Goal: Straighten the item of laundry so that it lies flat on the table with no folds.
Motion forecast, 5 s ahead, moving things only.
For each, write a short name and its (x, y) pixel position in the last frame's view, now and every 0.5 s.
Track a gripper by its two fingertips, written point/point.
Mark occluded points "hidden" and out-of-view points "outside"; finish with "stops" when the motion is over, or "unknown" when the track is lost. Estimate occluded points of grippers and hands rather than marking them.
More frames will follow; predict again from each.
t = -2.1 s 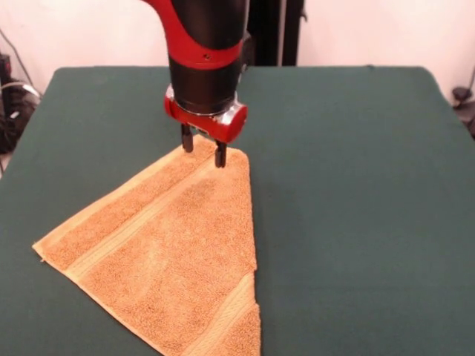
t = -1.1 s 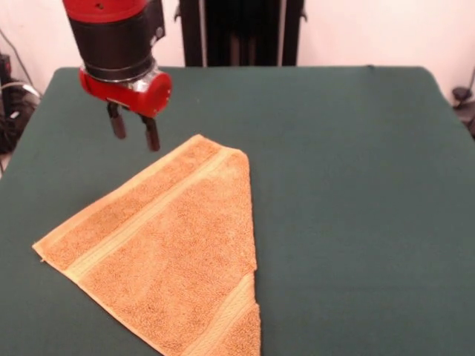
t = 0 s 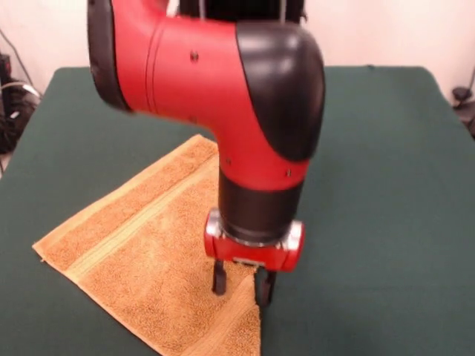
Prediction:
orange towel: (169, 251) (165, 256) (163, 259) (162, 260) (162, 260) (160, 260) (158, 260) (158, 259) (156, 257) (146, 248) (133, 235)
red robot gripper with black fingers: (219, 294)/(263, 306) (210, 313)/(257, 323) (204, 321)/(251, 331) (203, 324)/(250, 335) (203, 325)/(250, 335) (205, 326)/(240, 335) (209, 327)/(224, 334) (209, 326)/(224, 334) (206, 317)/(221, 324) (181, 282)/(195, 291) (121, 237)/(134, 246)

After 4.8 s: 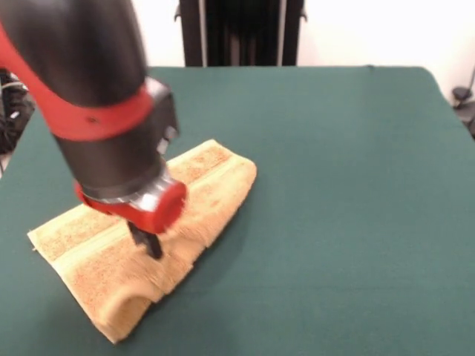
orange towel: (140, 238) (123, 230) (134, 231) (140, 228) (136, 226) (130, 217) (122, 213) (128, 216) (124, 219) stops
red robot gripper with black fingers: (143, 248)/(157, 259) (87, 219)/(100, 228) (109, 222)/(122, 231) (131, 223)/(145, 232) (117, 214)/(130, 222) (86, 191)/(100, 198) (65, 185)/(80, 192) (71, 191)/(90, 197) (68, 194)/(105, 201) (69, 196)/(112, 204) (87, 222)/(130, 229)

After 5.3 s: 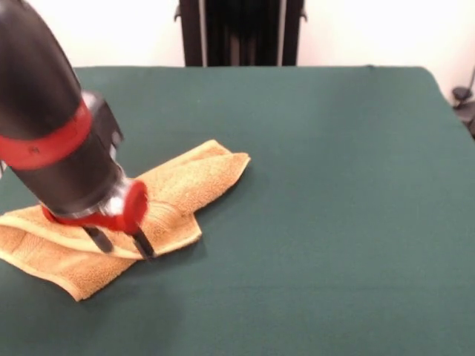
red robot gripper with black fingers: (108, 251)/(150, 258) (146, 289)/(183, 294) (151, 295)/(186, 304) (174, 290)/(209, 298) (215, 276)/(252, 283) (236, 259)/(275, 264) (220, 232)/(260, 236) (181, 202)/(220, 207) (170, 242)/(207, 250) (168, 260)/(204, 270) (168, 261)/(205, 270)

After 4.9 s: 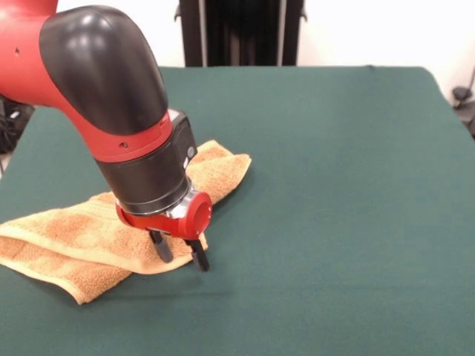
orange towel: (125, 226) (125, 226) (125, 226) (125, 227) (126, 228) (132, 241) (145, 279) (148, 293) (148, 295) (149, 299) (149, 299)
red robot gripper with black fingers: (168, 261)/(205, 270) (168, 261)/(205, 270) (169, 262)/(201, 270) (172, 266)/(185, 271) (173, 270)/(186, 275) (181, 297)/(194, 301) (202, 355)/(215, 355) outside outside outside outside

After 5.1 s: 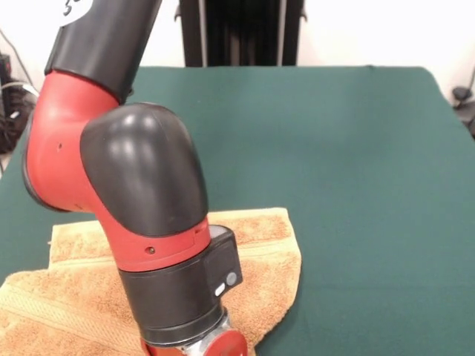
orange towel: (149, 299) (148, 298) (144, 290) (142, 289) (142, 297) (146, 309) (149, 316) stops

